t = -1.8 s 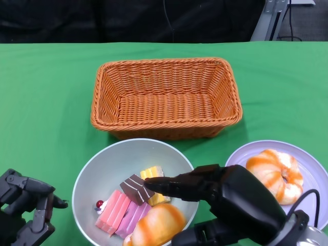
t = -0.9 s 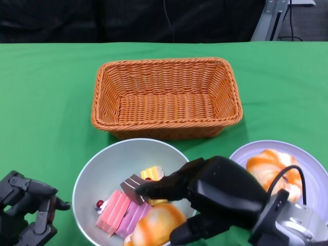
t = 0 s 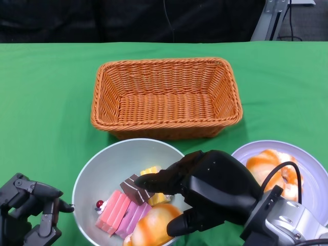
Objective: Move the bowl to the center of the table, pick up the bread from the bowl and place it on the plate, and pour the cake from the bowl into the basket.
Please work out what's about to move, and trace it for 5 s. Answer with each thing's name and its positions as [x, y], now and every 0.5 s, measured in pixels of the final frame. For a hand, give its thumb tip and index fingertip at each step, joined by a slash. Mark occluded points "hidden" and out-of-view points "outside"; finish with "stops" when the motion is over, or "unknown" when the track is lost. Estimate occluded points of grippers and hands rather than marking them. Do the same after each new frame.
golden ring-shaped bread: [155, 229] [154, 229] [154, 229] [153, 229] [151, 225] [148, 220] [146, 214] [146, 211] [145, 217] stops
left robot hand: [73, 209]/[63, 193] [73, 207]/[63, 192] [73, 206]/[63, 191] [73, 205]/[63, 190] [75, 205]/[64, 190] [76, 206]/[65, 191] [75, 207]/[65, 192] [77, 208]/[66, 193] [79, 209]/[69, 195] stops
right robot hand: [168, 230]/[135, 182] [166, 229]/[133, 183] [165, 229]/[132, 183] [163, 229]/[131, 184] [159, 221]/[128, 177] [151, 208]/[124, 165] [140, 186]/[119, 146] [135, 161]/[120, 121] [136, 151]/[121, 105] [147, 173]/[126, 126] [158, 195]/[132, 147]

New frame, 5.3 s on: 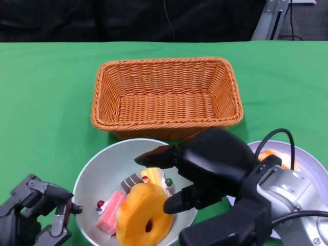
golden ring-shaped bread: [145, 217] [143, 219] [141, 221] [139, 222] [137, 220] [135, 218] [131, 193] [144, 172] [203, 149] [252, 150] [262, 166]
left robot hand: [82, 210]/[73, 195] [84, 208]/[74, 194] [85, 207]/[76, 193] [87, 206]/[77, 192] [88, 207]/[78, 193] [88, 208]/[80, 195] [87, 209]/[79, 197] [82, 207]/[73, 194] [76, 208]/[65, 195] [69, 208]/[57, 194] [65, 206]/[53, 193]
right robot hand: [164, 208]/[135, 160] [157, 216]/[128, 168] [150, 224]/[122, 176] [142, 232]/[116, 184] [138, 227]/[111, 187] [133, 222]/[107, 191] [128, 197]/[106, 164] [142, 173]/[124, 136] [202, 148]/[193, 110] [252, 148]/[246, 111] [261, 164]/[255, 128]

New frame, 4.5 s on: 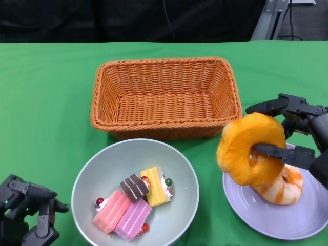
golden ring-shaped bread: [252, 150] [262, 166] [273, 182] [280, 192] [281, 192] [281, 193] [282, 194] [284, 194] [285, 194] [284, 194] [280, 194]
left robot hand: [69, 208]/[57, 194] [65, 206]/[53, 193] [62, 205]/[50, 191] [61, 204]/[49, 190] [63, 205]/[51, 191] [66, 206]/[54, 192] [67, 207]/[55, 192] stops
right robot hand: [252, 148]/[246, 111] [261, 164]/[255, 128] [269, 181]/[264, 145] [275, 191]/[269, 156] [275, 192]/[268, 158] [276, 192]/[267, 159] [278, 195]/[269, 158] [281, 200]/[274, 152] [284, 204]/[279, 146] [283, 207]/[280, 144] [278, 206]/[272, 145]

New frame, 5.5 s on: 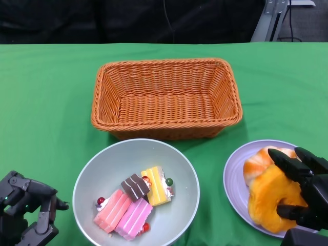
golden ring-shaped bread: [279, 198] [279, 197] [278, 195] [272, 188] [264, 178] [258, 178] [259, 179] [267, 178] [276, 178] [284, 177] [278, 179]
orange-striped ring-shaped bread: [273, 173] [279, 179] [281, 182] [280, 183] [279, 186] [279, 186] [279, 185] [280, 183] [281, 181] [282, 178] [281, 178]
lavender plate: [279, 190] [279, 190] [279, 190] [279, 190] [279, 190] [279, 190] [279, 189] [281, 186] [282, 184] [283, 181] [283, 181]
right robot hand: [277, 210]/[269, 150] [276, 208]/[267, 148] [275, 206]/[266, 146] [269, 196]/[261, 137] [260, 183]/[253, 125] [254, 183]/[245, 127] [255, 185]/[247, 128] [264, 186]/[256, 129] [277, 186]/[268, 131] [290, 187]/[279, 133] [286, 187]/[272, 140]

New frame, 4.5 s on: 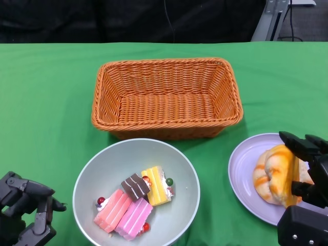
golden ring-shaped bread: [284, 177] [278, 179] [276, 177] [283, 175] [294, 181] [305, 188] [305, 190] [300, 190] [294, 189] [295, 189] [285, 188]
orange-striped ring-shaped bread: [282, 178] [281, 178] [279, 176] [277, 174] [277, 173] [276, 173] [275, 172] [274, 170] stops
right robot hand: [290, 187]/[279, 133] [286, 187]/[272, 140] [284, 183]/[270, 141] [288, 181]/[276, 138] [298, 186]/[285, 144] [308, 192]/[293, 151] [308, 194]/[293, 152] [300, 195]/[286, 150] [293, 196]/[279, 149] [295, 196]/[281, 146] [290, 195]/[281, 138]

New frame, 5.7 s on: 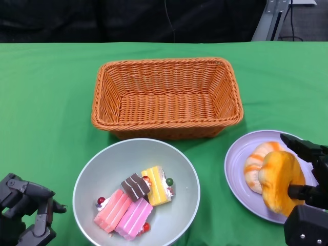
golden ring-shaped bread: [282, 184] [279, 183] [276, 182] [277, 179] [279, 175] [280, 170] [280, 167] [278, 167] [276, 167] [279, 162] [282, 158]
orange-striped ring-shaped bread: [272, 169] [272, 169] [272, 169] [272, 169] [275, 167] [278, 166] [278, 166] [278, 166] [278, 166] [280, 163] [282, 160]
lavender plate: [278, 177] [278, 177] [278, 177] [278, 177] [279, 176] [281, 173] stops
left robot hand: [66, 210]/[55, 193] [66, 211]/[55, 195] [67, 213]/[56, 196] [67, 214]/[56, 197] [67, 214]/[56, 197] [67, 215]/[56, 197] [67, 216]/[57, 199] stops
right robot hand: [288, 191]/[280, 135] [284, 190]/[276, 143] [281, 188]/[273, 149] [282, 184]/[274, 148] [283, 181]/[279, 134] [284, 177]/[286, 117] [284, 173]/[283, 133] [282, 173]/[279, 133] [279, 174]/[276, 128] [283, 169]/[280, 123] [288, 165]/[284, 117]

